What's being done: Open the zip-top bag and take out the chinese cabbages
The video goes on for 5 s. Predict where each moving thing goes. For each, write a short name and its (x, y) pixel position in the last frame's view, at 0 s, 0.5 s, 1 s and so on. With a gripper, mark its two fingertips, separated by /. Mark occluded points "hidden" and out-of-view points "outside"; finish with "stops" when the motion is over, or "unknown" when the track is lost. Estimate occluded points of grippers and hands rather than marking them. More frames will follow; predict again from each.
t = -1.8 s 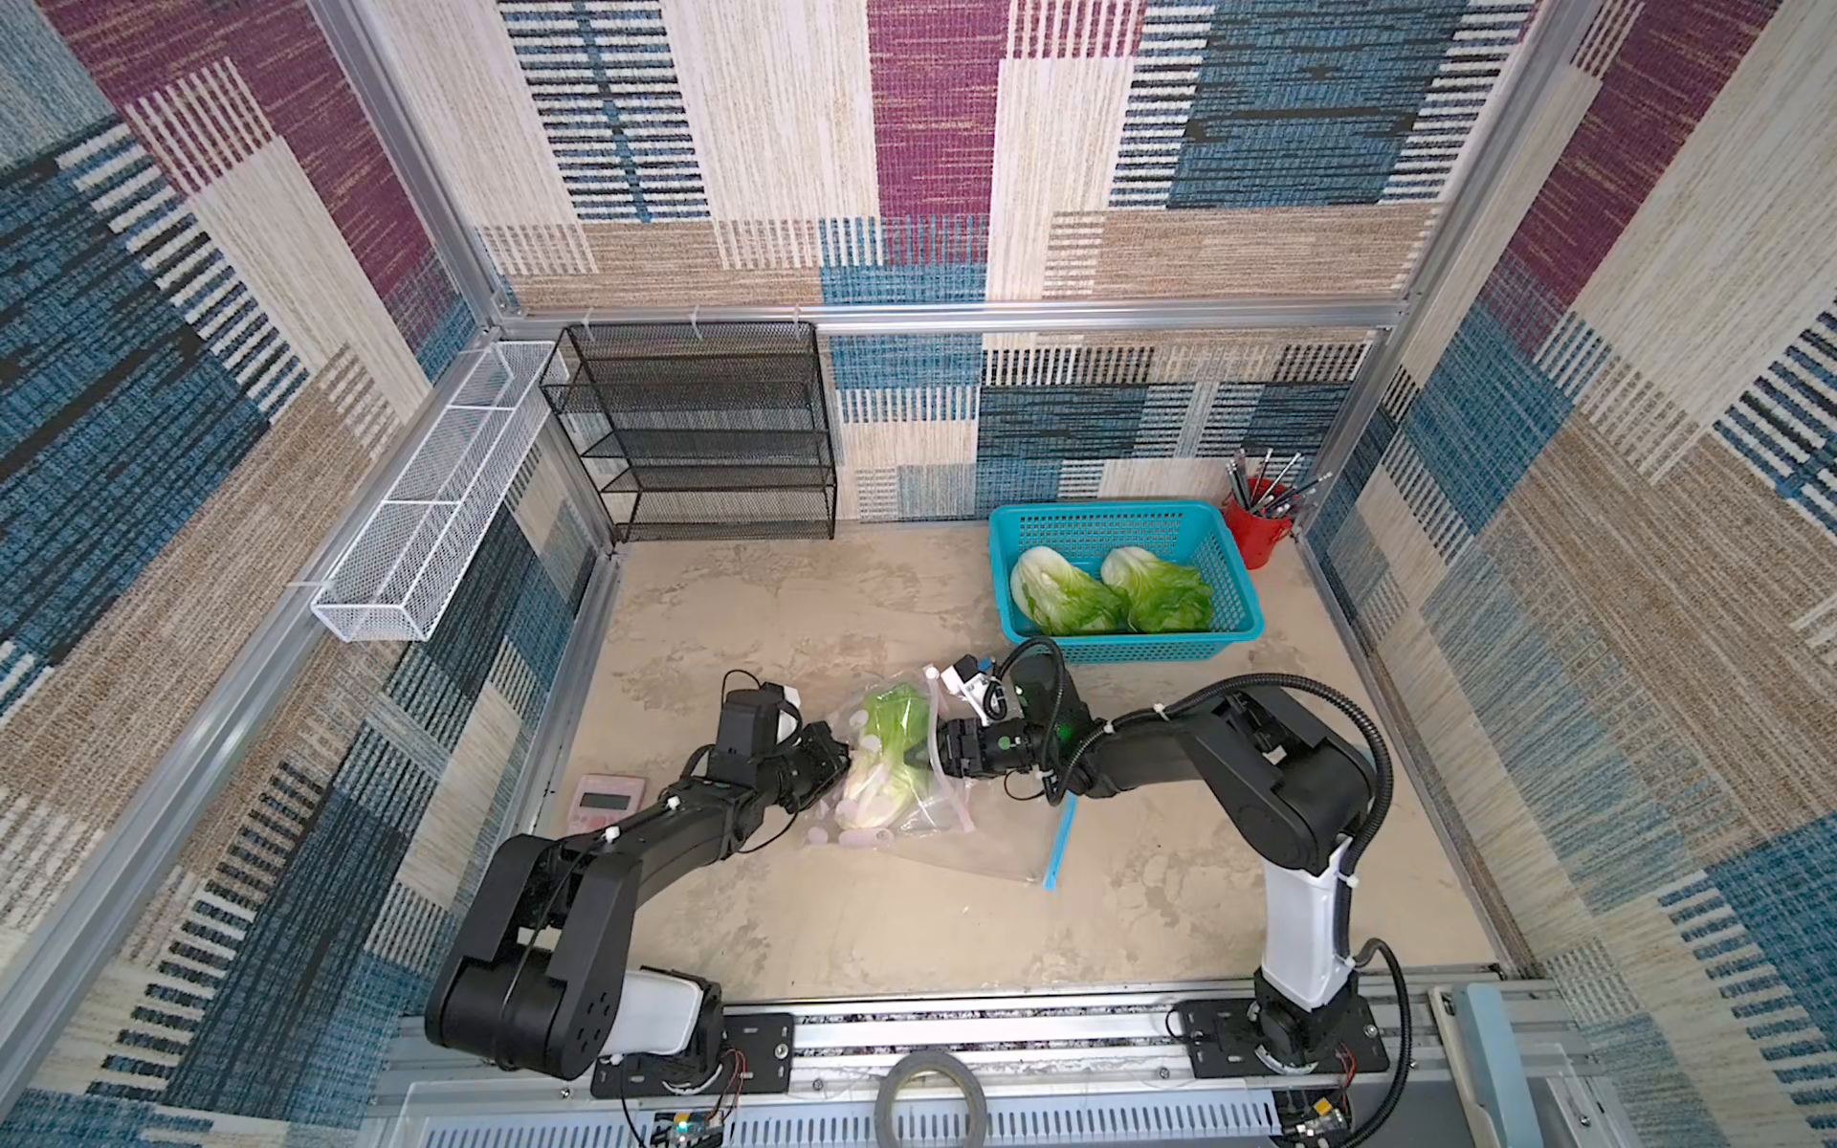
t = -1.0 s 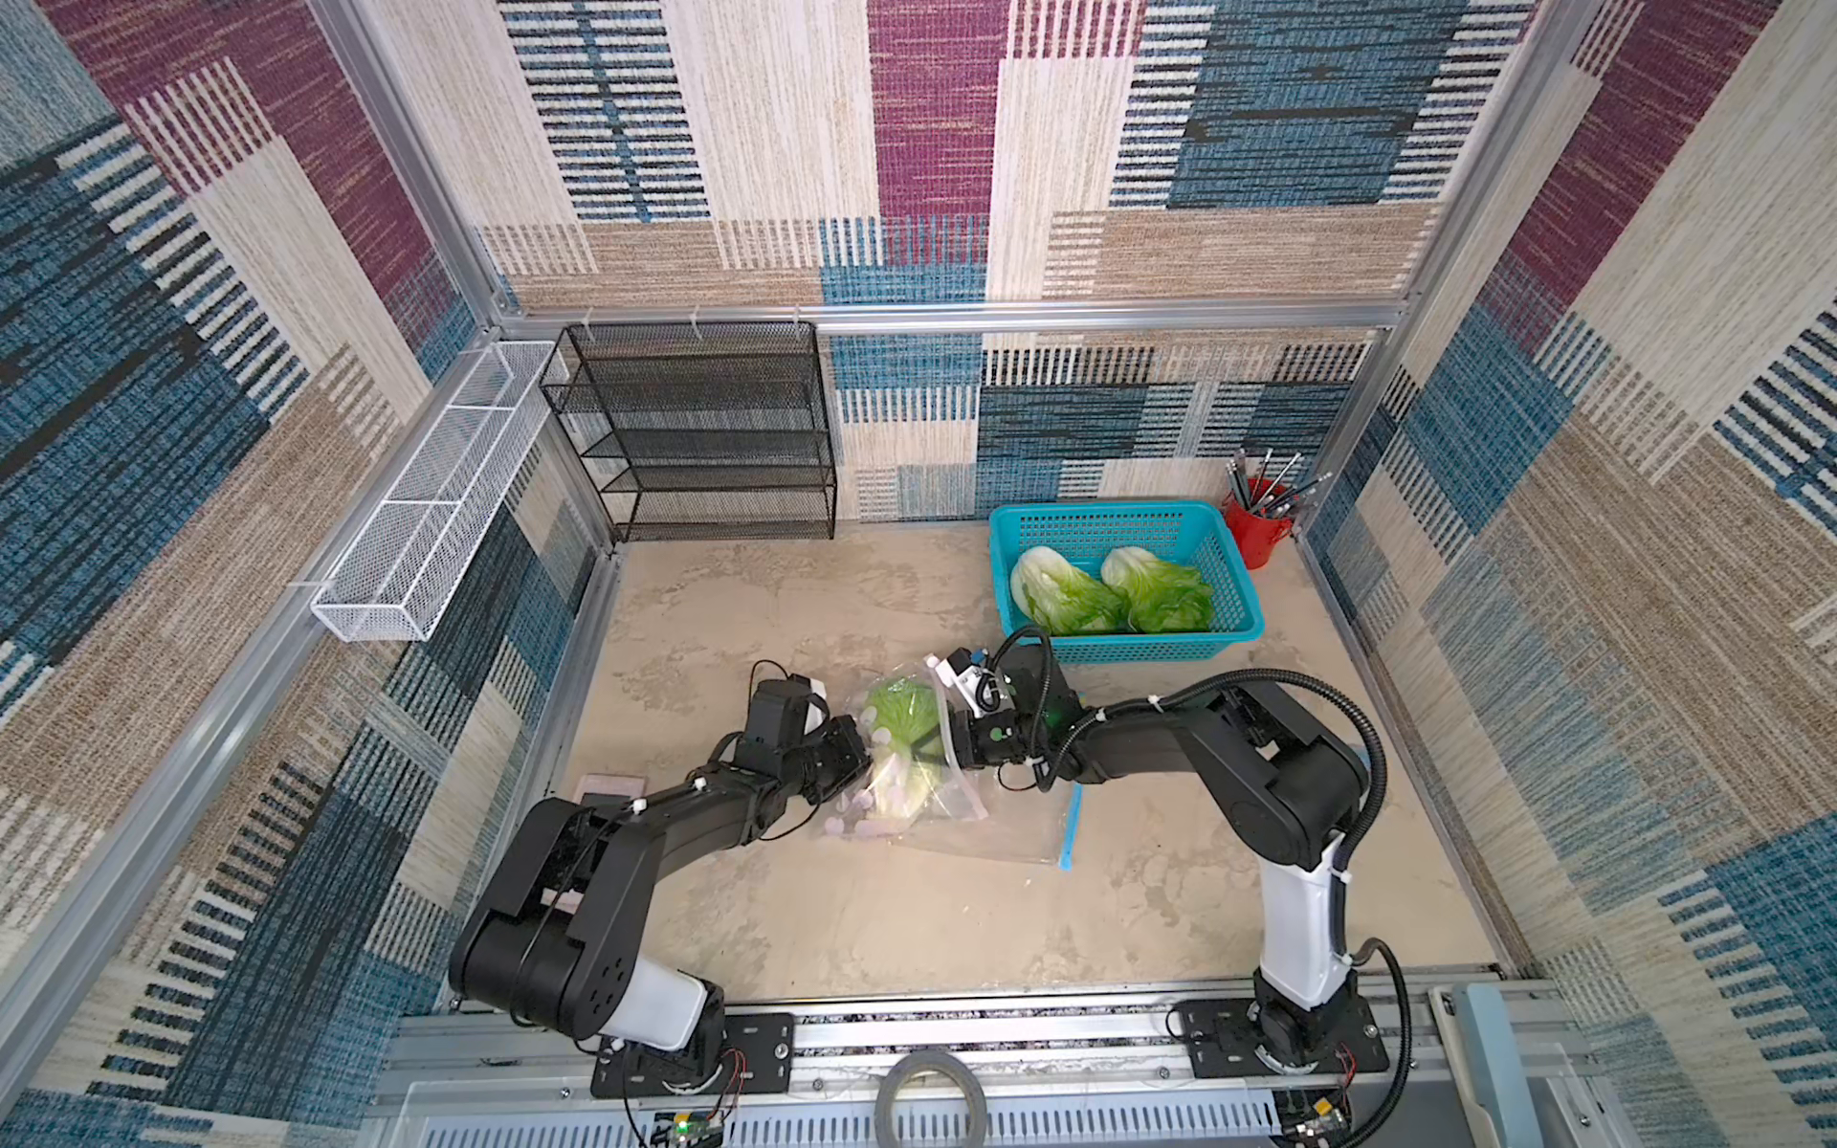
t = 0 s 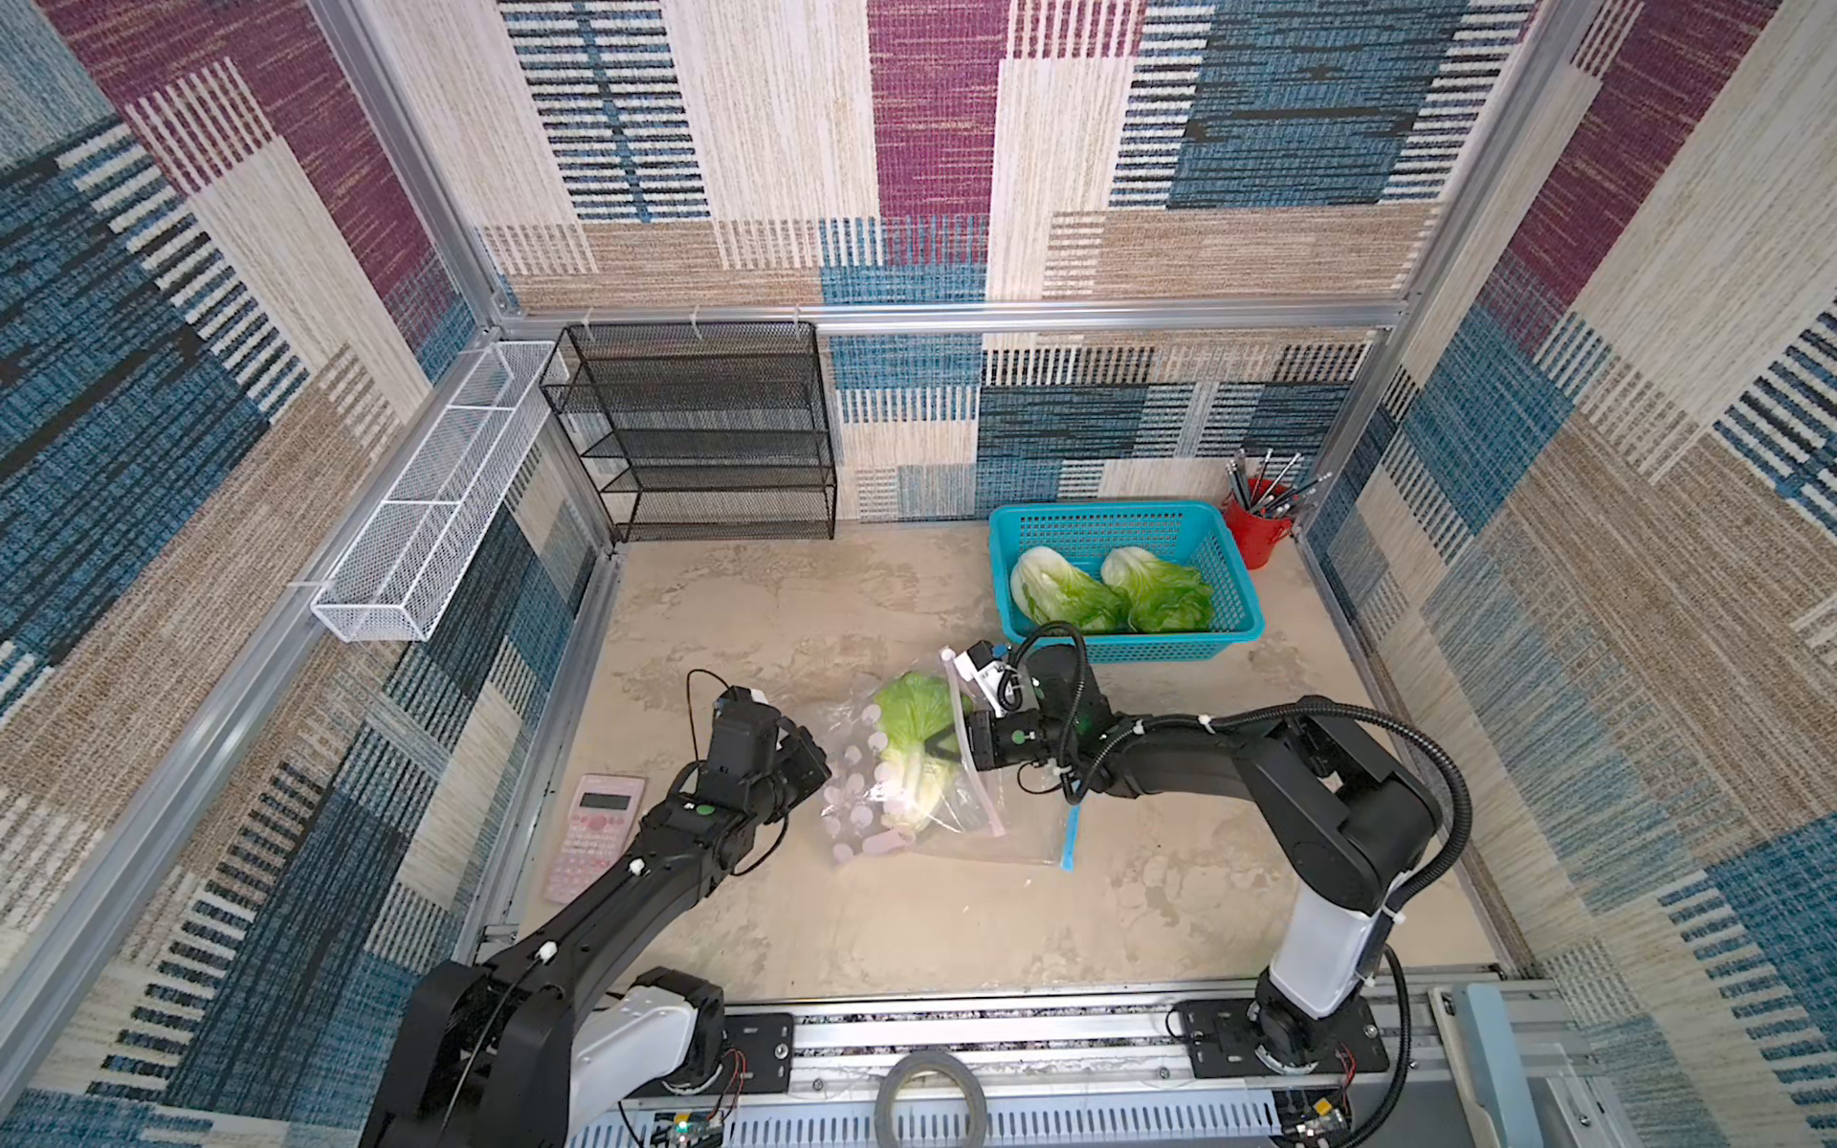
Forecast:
chinese cabbage: (916, 749) (933, 752) (949, 741) (968, 723) (992, 707) (1021, 689) (1043, 673) (1068, 632) (1095, 591) (1117, 574) (1125, 550)
robot's left gripper: (822, 753)/(822, 753) (797, 761)/(797, 760) (779, 768)/(780, 767) (772, 768)/(773, 767) (770, 771)/(770, 771) (770, 771)/(771, 770) (771, 762)/(776, 759) (746, 732)/(794, 707) (729, 666)/(784, 652) (719, 673)/(774, 661) (712, 674)/(767, 663)
robot's right gripper: (927, 745)/(930, 745) (944, 748)/(946, 748) (958, 742)/(960, 742) (976, 723)/(979, 723) (998, 713)/(1001, 713) (1029, 698)/(1033, 699) (1055, 687)/(1059, 687) (1076, 639)/(1079, 640) (1107, 603)/(1111, 604) (1130, 582)/(1134, 585) (1141, 558)/(1144, 560)

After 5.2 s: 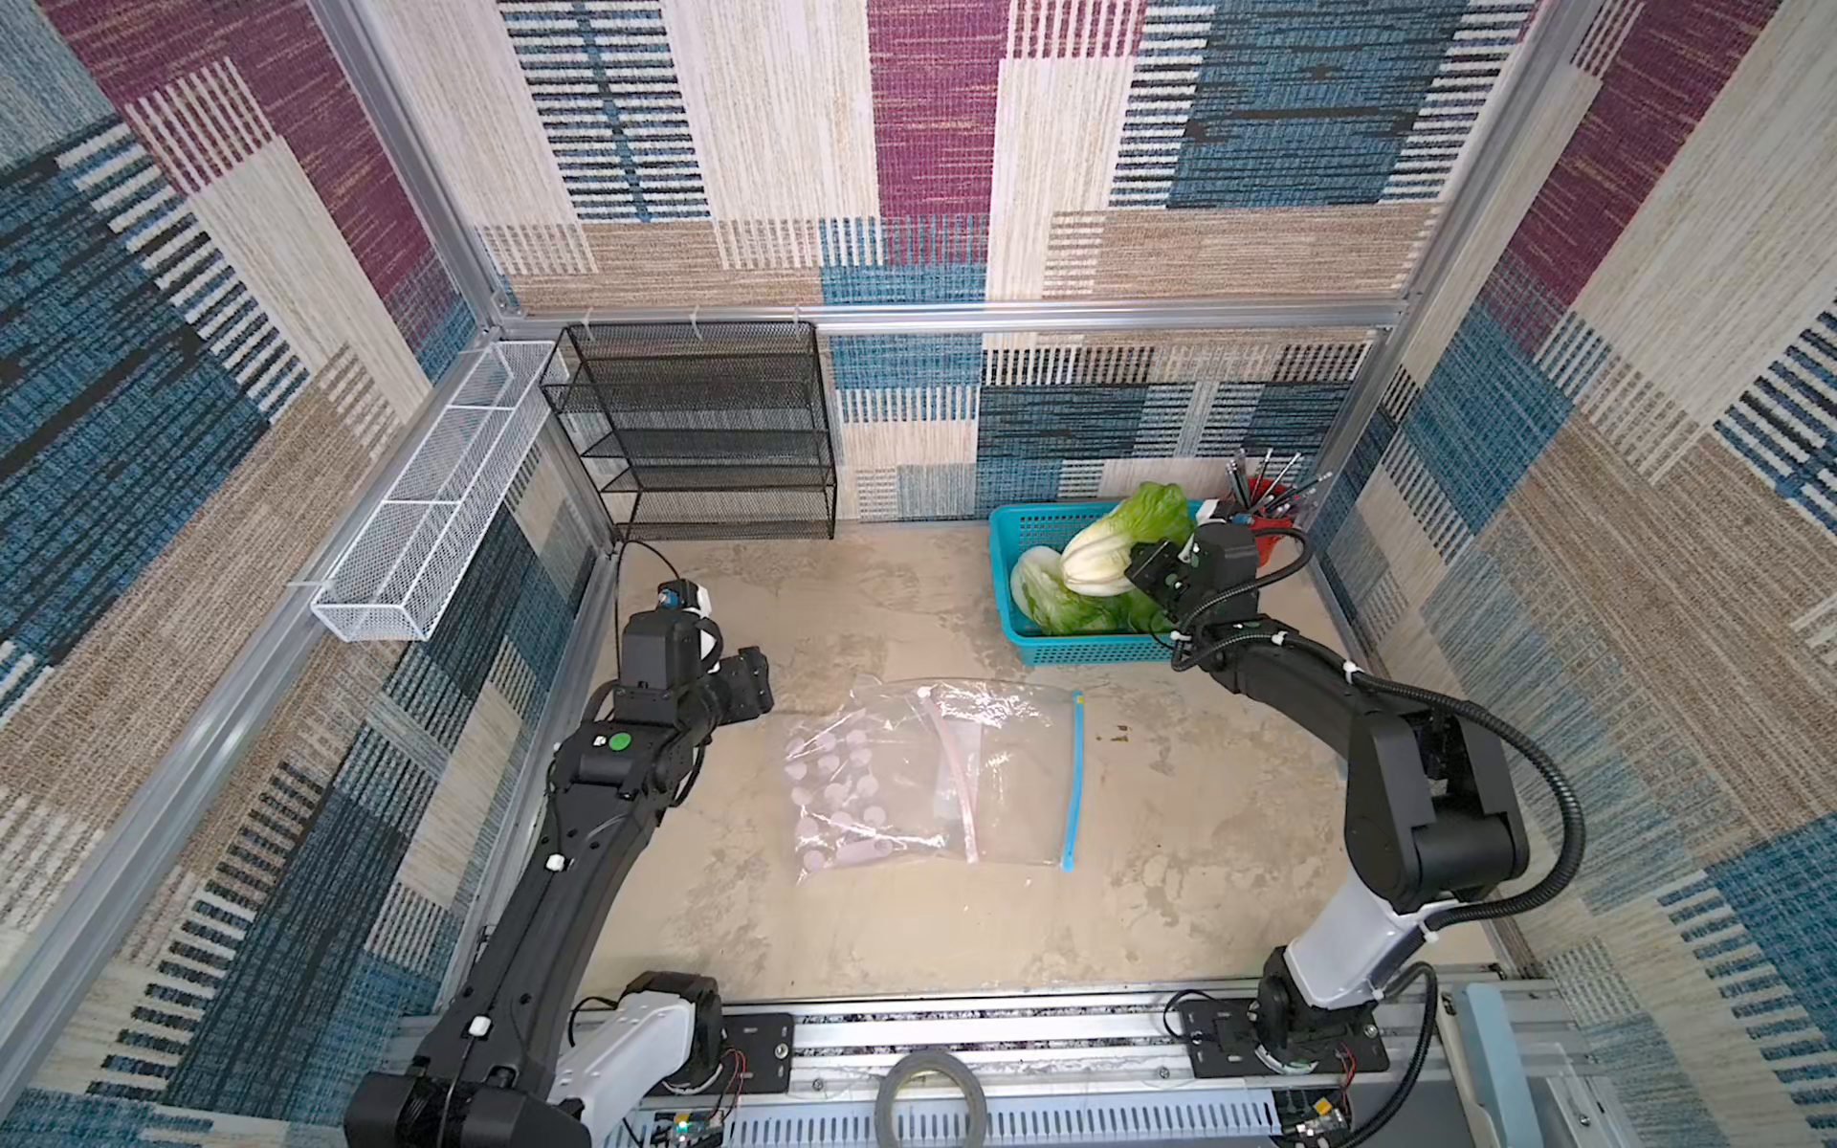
robot's left gripper: (709, 674)/(764, 662) (697, 670)/(749, 657) (708, 667)/(739, 659) (709, 667)/(738, 659) (710, 668)/(738, 660) (713, 671)/(740, 663) (711, 672)/(745, 662) (691, 675)/(755, 658) (664, 691)/(729, 670) (653, 707)/(718, 688) (675, 716)/(737, 705)
robot's right gripper: (1136, 547)/(1139, 550) (1125, 533)/(1128, 536) (1125, 542)/(1128, 545) (1118, 533)/(1137, 555) (1115, 528)/(1148, 563) (1115, 525)/(1159, 565) (1137, 530)/(1188, 564) (1148, 582)/(1213, 582) (1156, 637)/(1231, 627) (1172, 648)/(1246, 642) (1170, 671)/(1242, 664)

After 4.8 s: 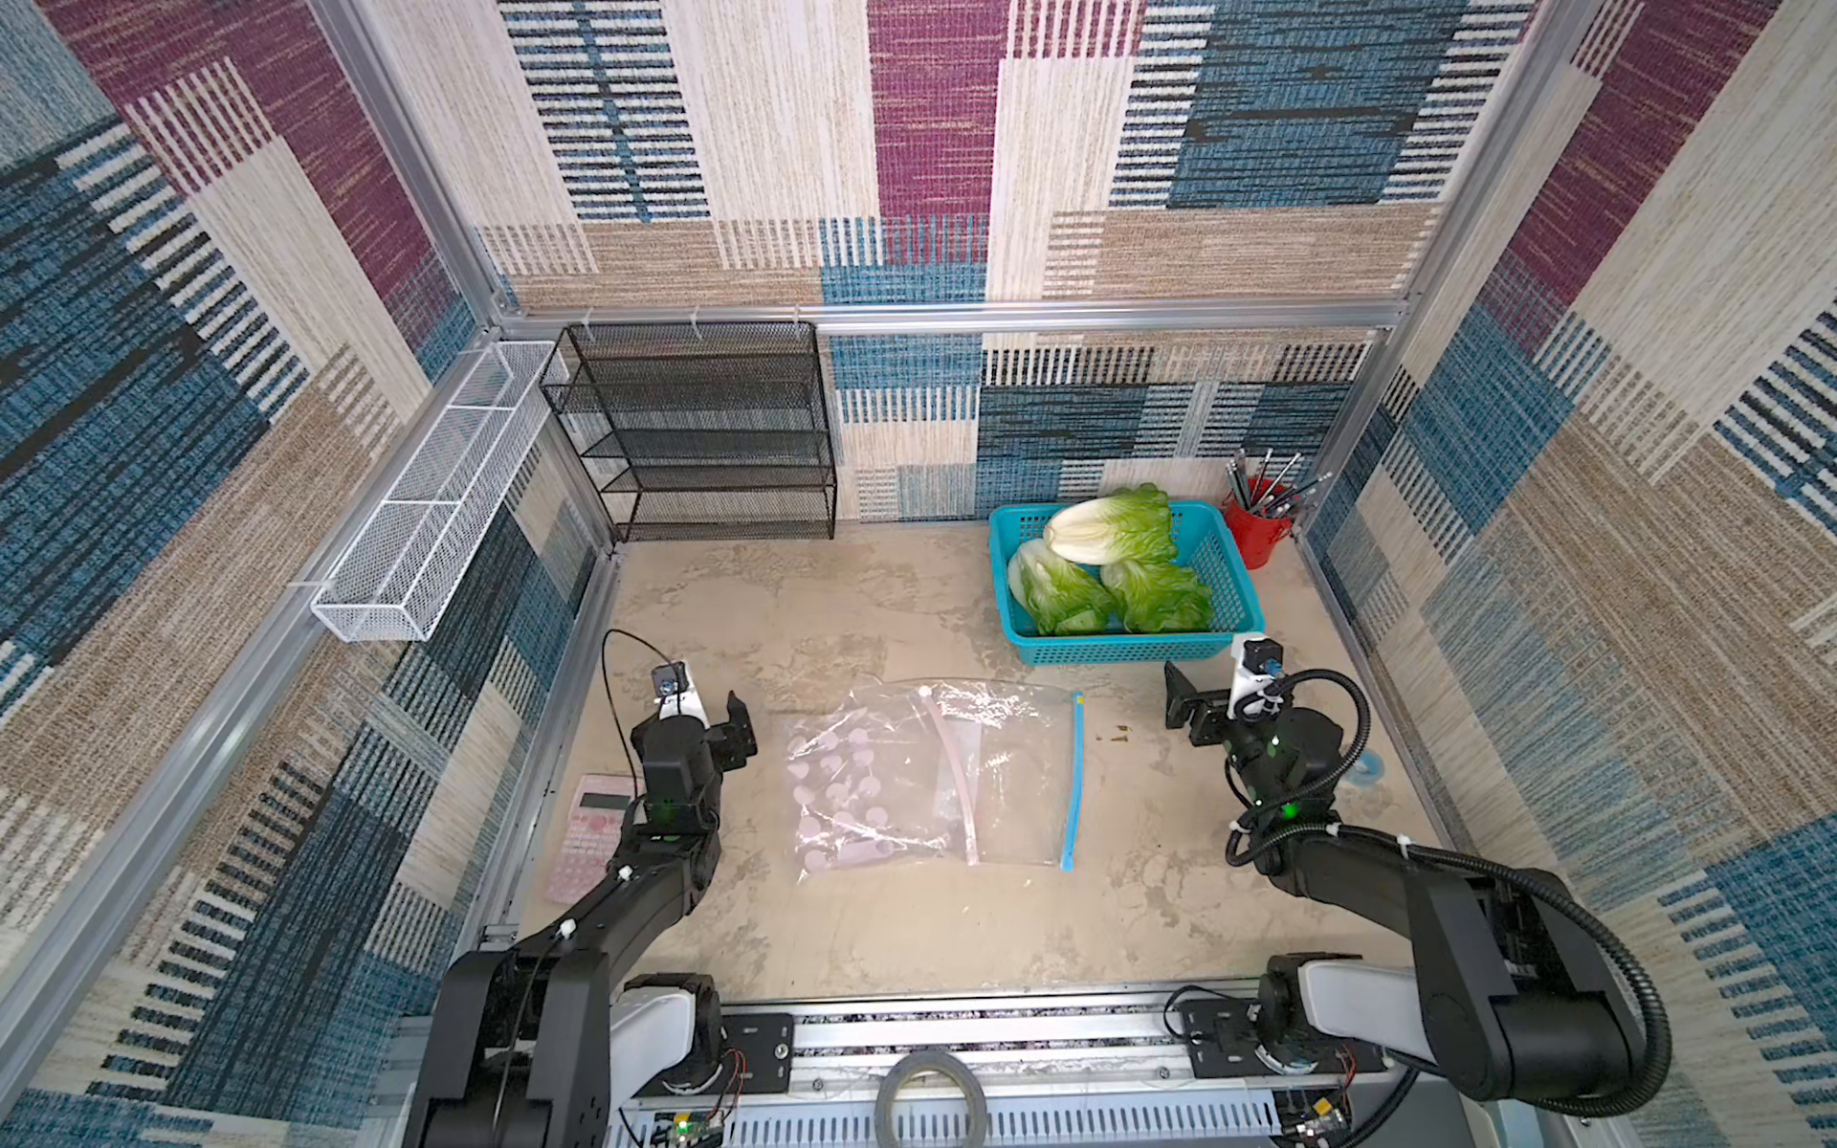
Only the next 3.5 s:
robot's left gripper: (666, 710)/(731, 696) (681, 721)/(744, 712) (684, 680)/(749, 672) stops

